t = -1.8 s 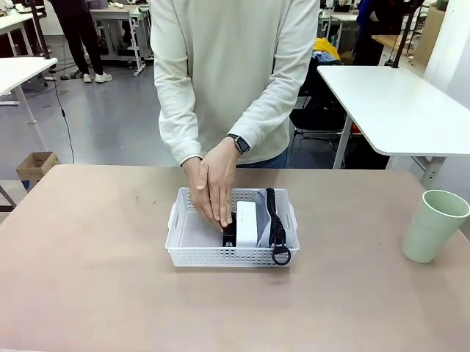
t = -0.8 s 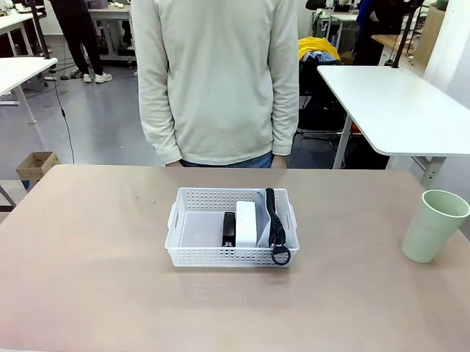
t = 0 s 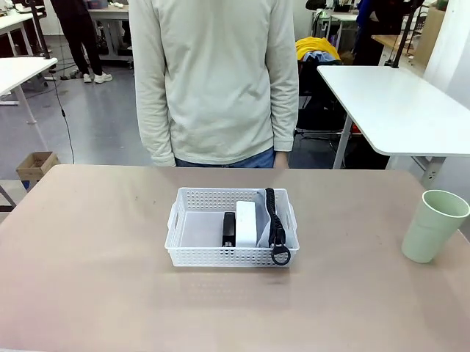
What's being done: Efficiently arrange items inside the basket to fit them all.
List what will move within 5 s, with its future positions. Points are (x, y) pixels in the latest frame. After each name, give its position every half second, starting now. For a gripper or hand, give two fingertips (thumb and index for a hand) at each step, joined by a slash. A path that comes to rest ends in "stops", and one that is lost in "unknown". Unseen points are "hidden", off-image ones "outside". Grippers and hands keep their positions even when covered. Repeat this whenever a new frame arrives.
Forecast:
human hand on the left: (175, 187)/(171, 200) (177, 187)/(173, 200) (190, 185)/(187, 198) (203, 182)/(201, 195) (205, 181)/(202, 194) (204, 182)/(201, 196) (202, 183)/(199, 196) stops
human hand on the right: (273, 175)/(275, 188) (275, 176)/(277, 189) (280, 177)/(282, 190) (286, 179)/(288, 192) (288, 180)/(289, 193) (286, 179)/(288, 192) stops
robot's right gripper: outside outside outside outside outside (445, 242)/(446, 267) (433, 237)/(433, 260) (427, 234)/(425, 256) (420, 229)/(416, 248) (423, 218)/(420, 237) (418, 218)/(417, 224)

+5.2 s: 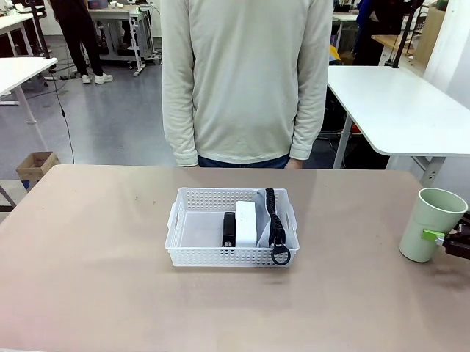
light green plastic cup: (431, 224) (439, 212) (445, 164) (396, 156) (342, 150) (287, 145) (229, 157) (233, 210) (220, 207) (214, 200) (205, 208)
robot's right gripper: (420, 218)/(419, 225) (426, 208)/(426, 211) (431, 157)/(442, 167) (373, 151)/(377, 155) (383, 146)/(390, 150) (328, 144)/(325, 145) (229, 158)/(202, 157) (242, 212)/(212, 206) (232, 211)/(201, 202) (228, 207)/(197, 196) (217, 215)/(186, 205)

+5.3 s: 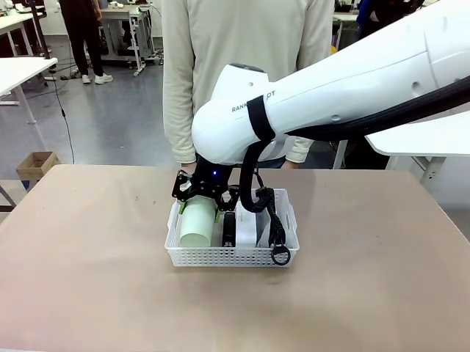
light green plastic cup: (199, 213) (199, 221) (200, 228) (201, 229) (201, 228) (200, 228) (198, 228) (197, 228) stops
robot's right gripper: (214, 220)/(183, 212) (211, 230)/(181, 222) (216, 231)/(183, 223) (219, 230)/(185, 222) (220, 224)/(187, 216) (242, 193)/(207, 179) (306, 162)/(288, 130) (330, 164)/(323, 126) (330, 164)/(323, 126) (330, 164)/(323, 126) (362, 175)/(368, 132)

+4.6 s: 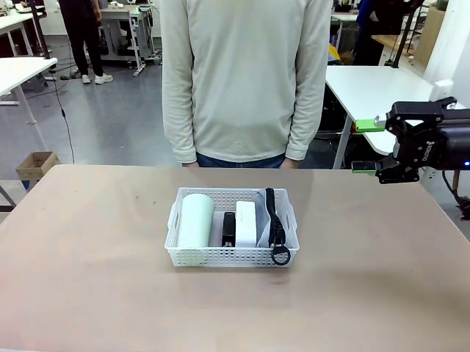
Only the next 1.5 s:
robot's right gripper: (338, 165)/(336, 127) (379, 183)/(385, 138) (434, 206)/(443, 158) (430, 206)/(439, 158)

